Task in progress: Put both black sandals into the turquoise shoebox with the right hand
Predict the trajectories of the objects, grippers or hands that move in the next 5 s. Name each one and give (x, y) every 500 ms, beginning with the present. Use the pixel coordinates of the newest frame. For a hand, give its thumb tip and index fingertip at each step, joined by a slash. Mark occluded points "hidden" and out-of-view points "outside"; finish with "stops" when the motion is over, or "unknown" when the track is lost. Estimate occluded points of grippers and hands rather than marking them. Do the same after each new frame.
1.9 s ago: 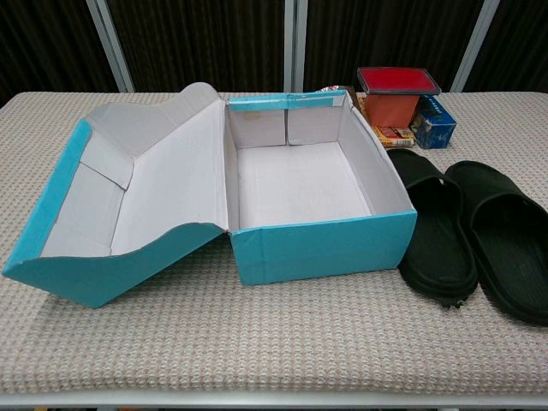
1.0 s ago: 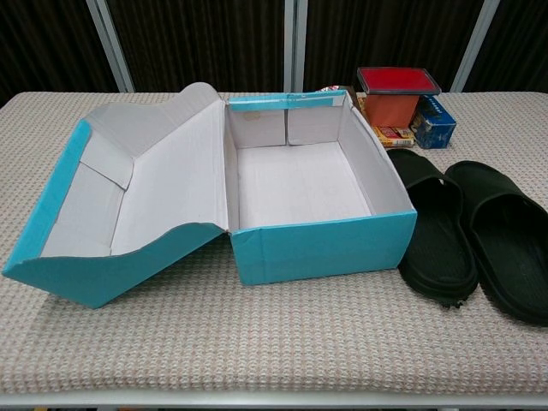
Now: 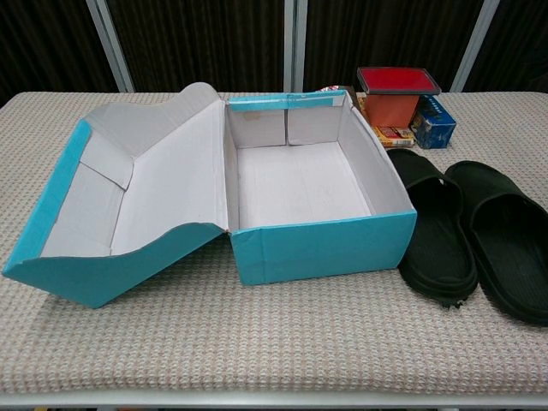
black sandal: (432, 224) (432, 224) (432, 224) (432, 224) (432, 224) (432, 224) (432, 224) (433, 227) (439, 216) (482, 166) (438, 114)
five-fingered robot hand: outside (471, 174)/(420, 110) (452, 187)/(401, 128) (445, 191)/(396, 137) (434, 192)/(387, 145) (429, 191)/(385, 152) (427, 190)/(390, 158) (427, 190)/(393, 161) (437, 179)/(401, 148) (489, 117)/(445, 78) (465, 58)/(420, 16)

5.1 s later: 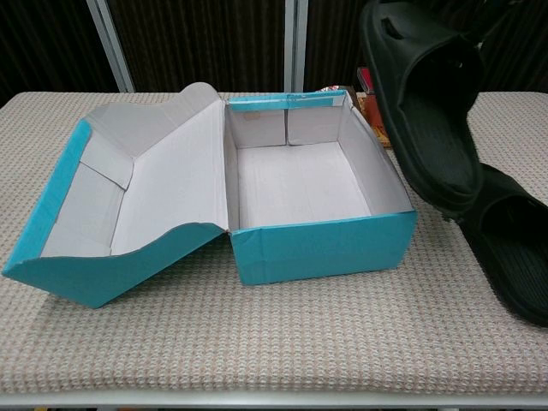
black sandal: (424, 104) (298, 93) (261, 108) (265, 125) (254, 130) (246, 143) (243, 158) (247, 165) (248, 167) (248, 172) (252, 178)
five-fingered robot hand: (456, 47)/(411, 4) (331, 55)/(304, 8) (293, 73)/(271, 29) (292, 92)/(264, 55) (279, 101)/(249, 66) (267, 119)/(240, 85) (264, 136)/(239, 102) (271, 147)/(244, 112) (273, 149)/(241, 113) (274, 157)/(239, 109) (285, 155)/(248, 88)

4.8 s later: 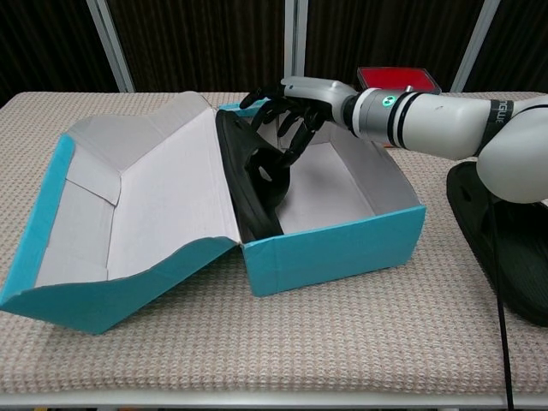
black sandal: (509, 240) (509, 240) (509, 240) (509, 240) (509, 240) (509, 240) (509, 240) (509, 241) (513, 241) (521, 230) (529, 183)
five-fingered robot hand: (277, 167)/(241, 106) (296, 136)/(258, 60) (377, 101)/(346, 21) (509, 108)/(478, 46) (546, 172)/(494, 120) (541, 201)/(475, 145) (518, 211)/(454, 151) (514, 213)/(449, 160) (514, 209)/(456, 168) (522, 195)/(469, 158) (542, 142)/(490, 102)

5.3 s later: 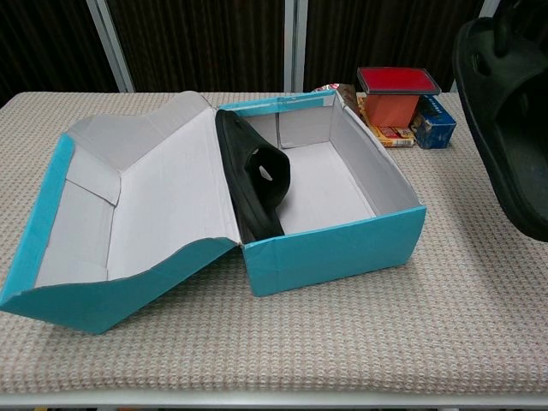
black sandal: (518, 128) (392, 118) (336, 92) (329, 118) (325, 140) (320, 155) (325, 168) (324, 169) (324, 169) (323, 172) (323, 176)
five-fingered robot hand: (541, 77)/(501, 49) (413, 65)/(390, 29) (357, 43)/(345, 9) (350, 71)/(333, 42) (343, 96)/(324, 71) (335, 116)/(317, 93) (339, 140)/(319, 114) (335, 138)/(297, 65) (335, 120)/(290, 47) (326, 127)/(281, 67) (364, 124)/(332, 71)

